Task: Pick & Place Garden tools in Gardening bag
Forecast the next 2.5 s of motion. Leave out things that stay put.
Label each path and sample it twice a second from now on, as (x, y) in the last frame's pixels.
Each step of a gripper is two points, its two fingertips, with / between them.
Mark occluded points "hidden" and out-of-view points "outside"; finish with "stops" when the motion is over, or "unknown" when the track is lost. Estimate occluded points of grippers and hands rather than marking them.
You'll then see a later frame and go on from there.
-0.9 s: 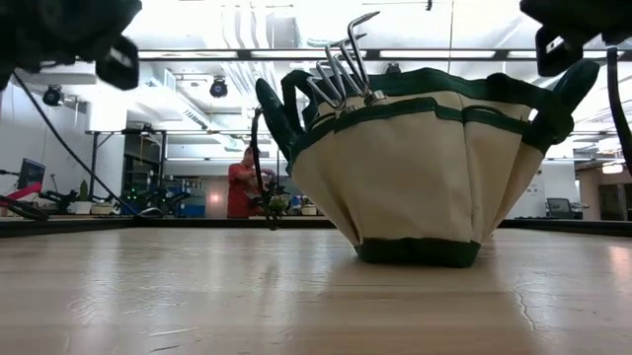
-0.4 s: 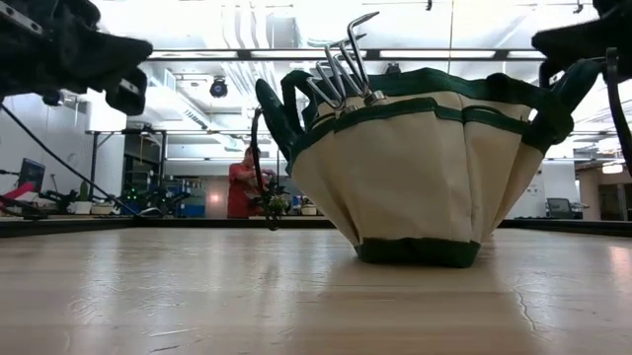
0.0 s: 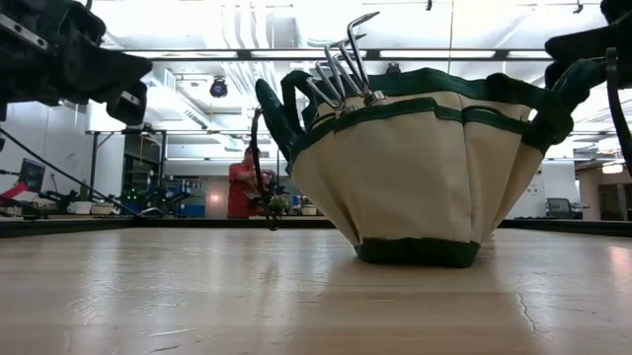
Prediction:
robot's left gripper: (148, 63)/(148, 63) (152, 76)/(151, 75) (150, 102)/(150, 101) stops
robot's right gripper: (549, 47)/(549, 47) (532, 64)/(532, 64) stops

